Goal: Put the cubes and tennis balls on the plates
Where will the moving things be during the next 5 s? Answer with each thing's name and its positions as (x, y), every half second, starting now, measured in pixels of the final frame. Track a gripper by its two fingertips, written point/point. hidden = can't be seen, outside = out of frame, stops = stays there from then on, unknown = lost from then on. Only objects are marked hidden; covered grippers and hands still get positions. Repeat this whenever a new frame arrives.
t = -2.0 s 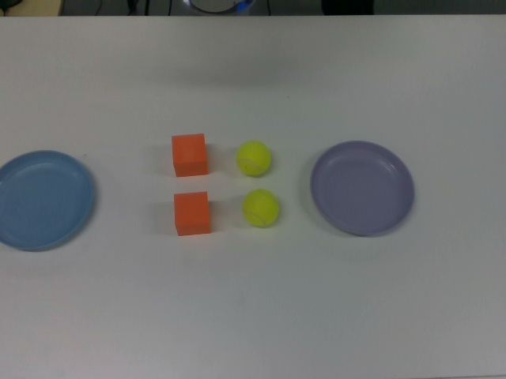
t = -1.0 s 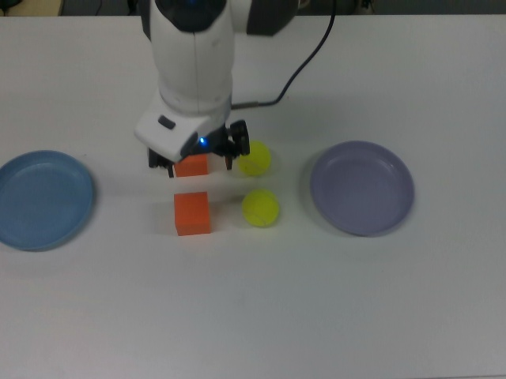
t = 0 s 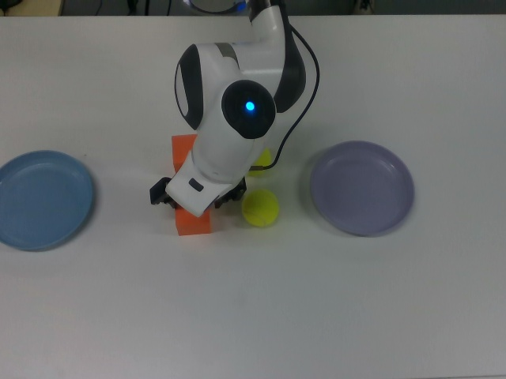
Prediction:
orange cube: (192, 213) (189, 219) (169, 226) (169, 226) (166, 226) (139, 222) (73, 212) (41, 201) stops
gripper: (168, 205)/(212, 203) (178, 207)/(200, 207) (161, 207)/(203, 209) (142, 210)/(192, 215) (133, 219)/(181, 222) (135, 221)/(167, 223) (29, 194)/(64, 204) (8, 184)/(58, 200) (92, 151)/(144, 158) (164, 128)/(209, 127) (165, 145)/(208, 143)

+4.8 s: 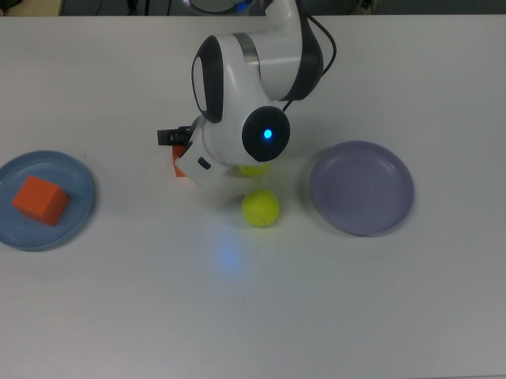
orange cube: (190, 155) (186, 157) (107, 153) (71, 162) (58, 166) stops
yellow tennis ball: (260, 208) (260, 208) (260, 208) (260, 208) (260, 208) (260, 208) (260, 208) (261, 208) (259, 210) (285, 209) (335, 197)
gripper: (167, 136)/(210, 134) (163, 153)/(197, 152) (89, 142)/(123, 147) (44, 147)/(79, 154) (30, 141)/(82, 150) (127, 174)/(180, 172) (228, 194)/(275, 188) (252, 212)/(293, 204) (231, 213)/(271, 206) (241, 216)/(270, 210) (322, 200)/(350, 192)

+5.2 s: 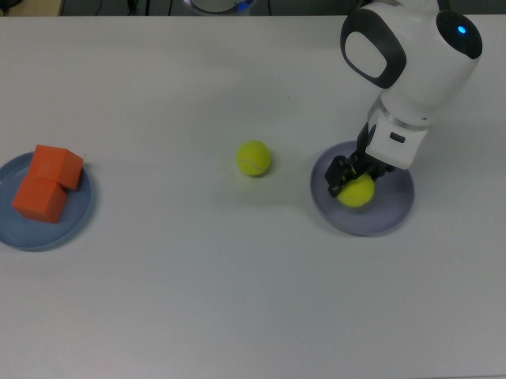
yellow tennis ball: (356, 189) (340, 187) (330, 186) stops
yellow tennis ball: (254, 158) (254, 158) (254, 158) (253, 159) (288, 159) (355, 166) (364, 172) (363, 168) (356, 161) (352, 156) (351, 156)
gripper: (329, 193)/(361, 185) (299, 154)/(338, 147) (225, 144)/(263, 137) (230, 165)/(263, 156) (252, 173)/(280, 167) (344, 181)/(370, 174) (348, 179)/(375, 173) (287, 122)/(334, 119) (171, 54)/(231, 60) (123, 27)/(187, 35) (116, 29)/(181, 34)

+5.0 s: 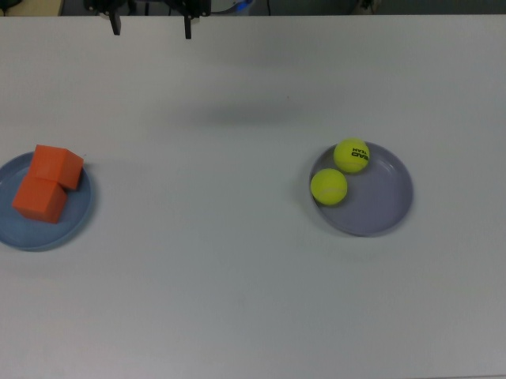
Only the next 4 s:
gripper: (116, 29)/(181, 34) (92, 23)/(157, 30) (76, 14)/(142, 23) (49, 2)/(115, 14) outside/(113, 10) outside/(110, 9) outside/(110, 9) outside/(111, 3) outside

